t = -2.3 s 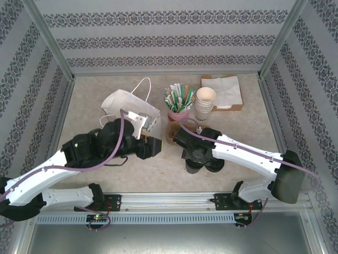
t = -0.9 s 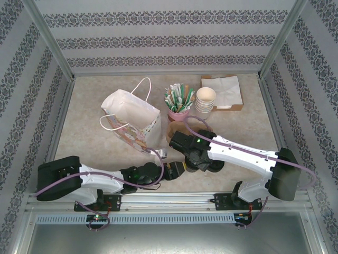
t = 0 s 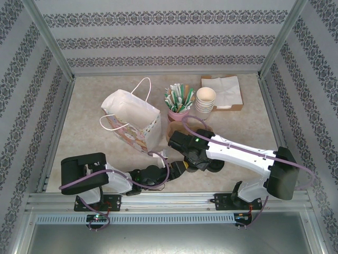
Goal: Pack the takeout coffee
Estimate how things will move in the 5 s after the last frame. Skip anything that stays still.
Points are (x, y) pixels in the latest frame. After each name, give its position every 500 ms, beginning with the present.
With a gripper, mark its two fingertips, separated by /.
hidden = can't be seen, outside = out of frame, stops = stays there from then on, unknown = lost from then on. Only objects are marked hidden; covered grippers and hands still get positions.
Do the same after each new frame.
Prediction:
coffee cup with black lid: (192, 162) (192, 162) (190, 161) (189, 159) (188, 157) (188, 155) (187, 152) stops
robot's left gripper: (182, 167)/(187, 164) (182, 166)/(185, 163) (181, 166)/(185, 163) (179, 160)/(186, 158) (177, 162)/(184, 160) (175, 164)/(182, 162) (175, 160)/(182, 159) (166, 155)/(175, 156) (144, 132)/(157, 134) (121, 120)/(135, 120) (106, 113)/(121, 113)
robot's right gripper: (190, 153)/(202, 163) (187, 151)/(201, 162) (186, 149)/(200, 160) (185, 149)/(197, 160) (183, 149)/(196, 160) (182, 148)/(195, 158) (180, 145)/(195, 156) (183, 135)/(199, 140) (189, 130)/(203, 133) (185, 132)/(197, 134) (190, 123)/(197, 119)

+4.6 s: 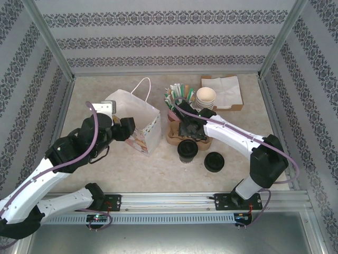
robot's left gripper: (117, 119)/(132, 119) (106, 113)/(121, 112) (103, 111)/(117, 109) (103, 109)/(117, 107) (104, 108)/(117, 106) (103, 108)/(116, 106) (103, 108)/(116, 106) (102, 108)/(116, 106) (97, 105)/(112, 103) stops
robot's right gripper: (184, 131)/(196, 133) (188, 126)/(194, 122) (192, 138)/(194, 132) (192, 139)/(193, 132) (190, 138)/(191, 131) (190, 138)/(191, 129) (190, 138)/(192, 130) (191, 136)/(192, 130) (193, 135)/(194, 128) stops

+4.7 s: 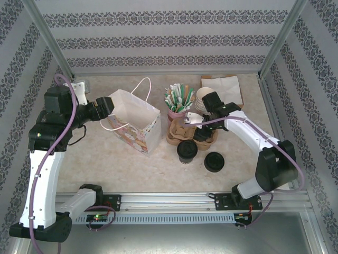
brown pulp cup carrier: (193, 132) (192, 133) (190, 135) (190, 135) (190, 135) (190, 135) (190, 134) (192, 132) (194, 131) (202, 130) (205, 130)
robot's left gripper: (96, 104)/(111, 102) (97, 104)/(112, 102) (98, 104)/(112, 102) (98, 104)/(112, 102) (98, 104)/(112, 102) (98, 104)/(112, 102) (97, 105)/(112, 102) (97, 105)/(112, 102) (97, 104)/(112, 102) (94, 88)/(110, 86) (84, 86)/(96, 78)
robot's right gripper: (194, 137)/(196, 129) (193, 137)/(195, 128) (192, 136)/(194, 126) (189, 137)/(190, 127) (188, 138)/(190, 128) (189, 137)/(190, 129) (188, 137)/(189, 131) (190, 137)/(191, 131) (192, 135)/(194, 128) (200, 132)/(202, 126) (204, 134)/(207, 127)

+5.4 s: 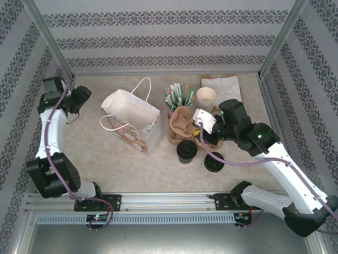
patterned paper gift bag: (133, 122) (133, 122) (133, 122) (138, 126) (143, 131) (144, 134) (143, 135) (142, 135) stops
brown pulp cup carrier: (196, 128) (172, 118) (140, 103) (140, 104) (139, 105) (140, 110) (141, 116) (141, 119) (141, 123) stops
robot's left gripper: (82, 103)/(89, 93) (96, 113)/(101, 105) (110, 119)/(115, 112) (116, 128)/(121, 121) (115, 128)/(122, 121) (107, 127)/(116, 120) (99, 117)/(110, 111) (96, 114)/(108, 109) (96, 114)/(108, 109) (98, 114)/(110, 109) (102, 115)/(113, 110)
robot's right gripper: (195, 133)/(198, 125) (172, 124)/(175, 115) (142, 110)/(145, 102) (131, 103)/(135, 94) (138, 106)/(141, 99) (138, 117)/(140, 109) (142, 121)/(143, 113) (140, 126)/(141, 118) (140, 128)/(141, 120) stops

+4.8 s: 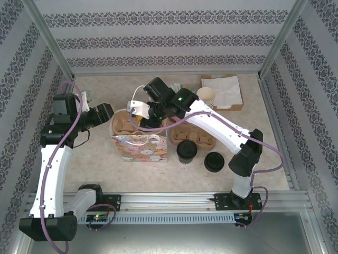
brown pulp cup carrier: (139, 124) (142, 127) (141, 129) (139, 131) (138, 133) (139, 134) (139, 136) (141, 137) (141, 140) (139, 143) (138, 147)
robot's left gripper: (101, 115)/(112, 110) (102, 115)/(114, 110) (102, 115)/(114, 110) (103, 116)/(114, 111) (103, 117)/(114, 113) (105, 119)/(115, 114) stops
robot's right gripper: (139, 128)/(140, 120) (142, 131)/(141, 123) (138, 132)/(138, 125) (137, 134)/(137, 127) (137, 138)/(138, 131) (138, 140)/(139, 134) (139, 144)/(139, 138) (139, 146)/(140, 140) (141, 149)/(142, 143) (141, 153)/(141, 148) (141, 156)/(142, 147)

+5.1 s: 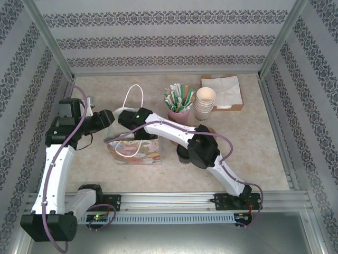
robot's right gripper: (141, 157)/(142, 146) (138, 155)/(140, 138) (135, 150)/(139, 132) (134, 146)/(137, 129) (132, 141)/(136, 122) (129, 129)/(136, 106) (133, 117)/(146, 94) (179, 108)/(200, 97) (185, 152)/(204, 144) (180, 155)/(196, 145) (179, 152)/(194, 144)

